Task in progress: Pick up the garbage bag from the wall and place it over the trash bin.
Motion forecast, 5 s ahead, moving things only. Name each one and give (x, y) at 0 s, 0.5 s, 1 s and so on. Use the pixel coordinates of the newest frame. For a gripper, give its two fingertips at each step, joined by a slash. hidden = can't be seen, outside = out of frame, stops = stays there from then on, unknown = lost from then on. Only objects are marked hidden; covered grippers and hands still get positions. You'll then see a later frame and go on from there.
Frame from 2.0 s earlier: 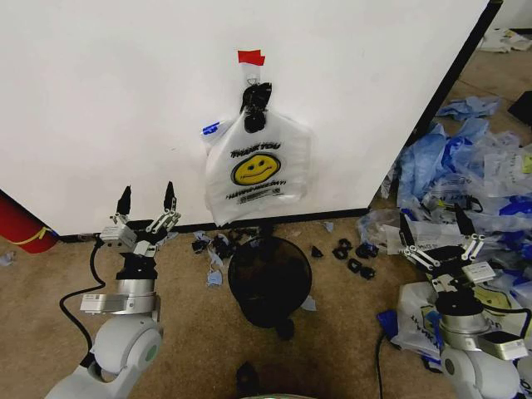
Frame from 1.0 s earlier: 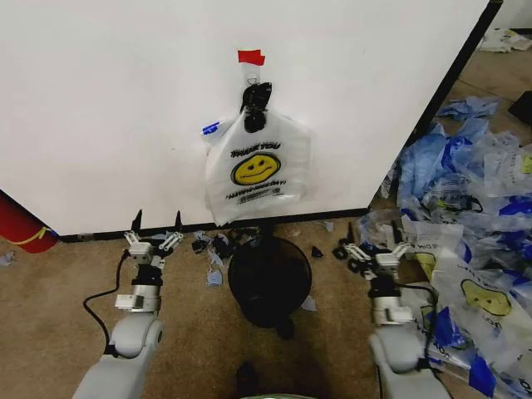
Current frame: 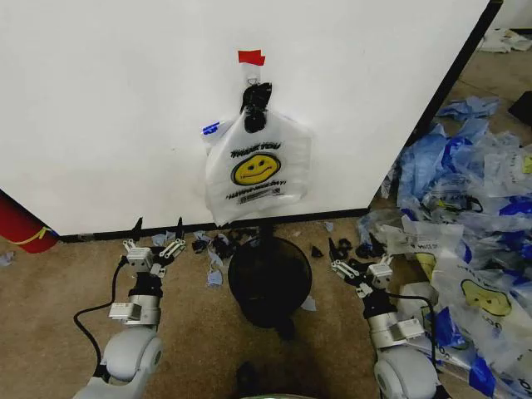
robot's left gripper: (142, 219)/(179, 218) (156, 223)/(190, 224) (160, 230)/(193, 230) (155, 235)/(189, 234) (158, 239)/(191, 238) (160, 242)/(193, 242) stops
robot's right gripper: (369, 234)/(334, 240) (355, 220)/(328, 223) (344, 188)/(323, 187) (317, 181)/(299, 181) (294, 153)/(276, 153) (272, 139)/(253, 141) (261, 124)/(241, 126) (258, 121)/(239, 123) (255, 125)/(239, 127) (260, 123)/(244, 125) (253, 124)/(248, 124)

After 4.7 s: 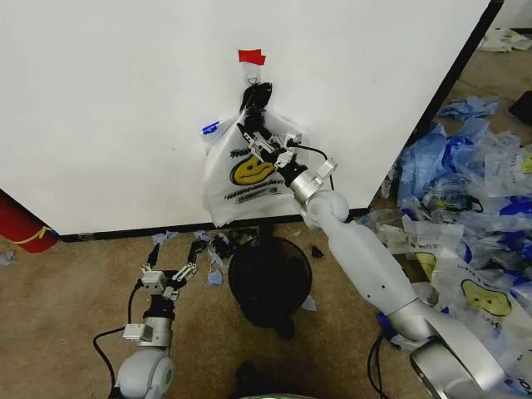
translucent smiley plastic bag with blue handles: (254, 168) (255, 168) (256, 168) (257, 169) (256, 171) (257, 171) (258, 171) (260, 172) (261, 174) stops
robot's right gripper: (254, 122)/(242, 124) (254, 124)/(254, 124) (255, 125)/(255, 125) (260, 143)/(260, 143) (266, 159)/(266, 159) (273, 175)/(273, 175) (274, 197)/(273, 197) (277, 208)/(277, 208) (277, 219)/(277, 219) (273, 238)/(273, 238) (273, 249)/(272, 249)

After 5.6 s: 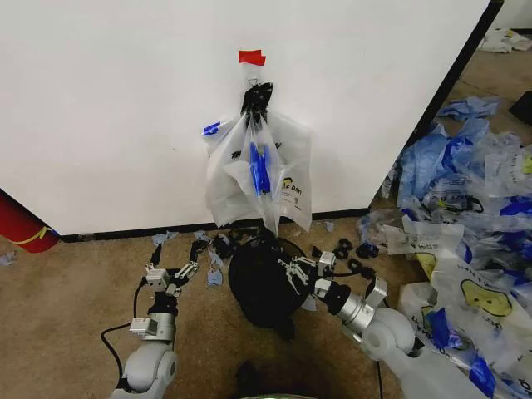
robot's left gripper: (161, 244)/(193, 243) (163, 246)/(194, 244) (170, 223)/(206, 229) (190, 196)/(231, 211) (206, 198)/(245, 216) (214, 186)/(252, 206) (233, 178)/(270, 199) (253, 174)/(285, 196) (256, 165)/(283, 186) (240, 163)/(266, 183) (229, 161)/(255, 181)
robot's right gripper: (272, 250)/(272, 250) (279, 232)/(279, 232) (281, 232)/(281, 232) (282, 230)/(282, 231) (280, 229)/(280, 229) (276, 230)/(276, 230) (279, 230)/(279, 230) (280, 228)/(280, 228) stops

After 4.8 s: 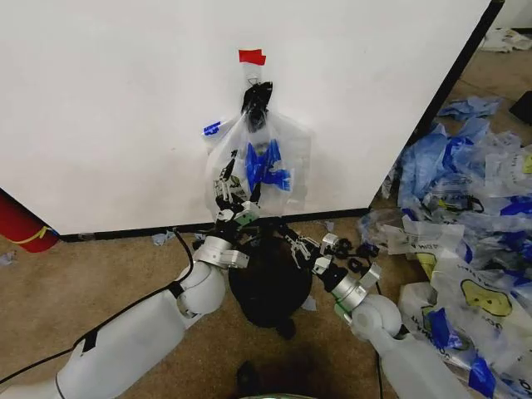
robot's left gripper: (233, 162)/(259, 182) (226, 164)/(251, 184) (238, 175)/(262, 195) (233, 162)/(256, 180) (239, 168)/(261, 186) (235, 163)/(256, 180) (230, 156)/(251, 173) (239, 159)/(248, 167) (243, 165)/(243, 165) (240, 160)/(249, 168) (232, 157)/(252, 173)

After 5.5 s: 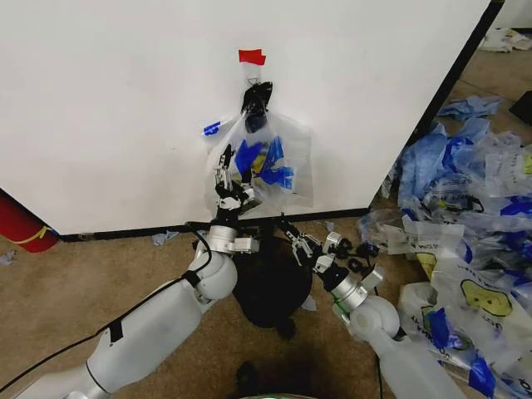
robot's left gripper: (229, 148)/(248, 162) (232, 150)/(239, 155) (239, 154)/(239, 154) stops
robot's right gripper: (283, 221)/(283, 221) (283, 220)/(283, 220) (283, 219)/(283, 219) (287, 217)/(286, 217) (298, 214)/(285, 221) (332, 193)/(298, 212) (325, 171)/(293, 193) (310, 156)/(281, 179) (302, 159)/(274, 182) (301, 157)/(274, 179) (303, 154)/(276, 177)

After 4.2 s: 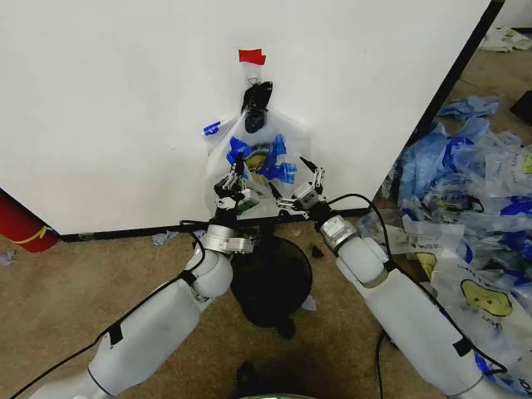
robot's left gripper: (240, 155)/(240, 155) (241, 156)/(241, 156) (241, 155)/(241, 155) (243, 155)/(243, 155) (242, 154)/(242, 154) (244, 154)/(244, 155) (246, 156)/(246, 156) (247, 156)/(247, 156) (248, 154)/(248, 154) (250, 149)/(250, 149) (246, 149)/(246, 149)
robot's right gripper: (300, 159)/(273, 181) (302, 156)/(276, 179) (302, 158)/(275, 180) (303, 157)/(277, 180) (295, 150)/(270, 173) (293, 151)/(274, 169) (293, 155)/(279, 167) (301, 151)/(275, 175) (302, 145)/(278, 171) (305, 150)/(282, 177) (298, 151)/(277, 178)

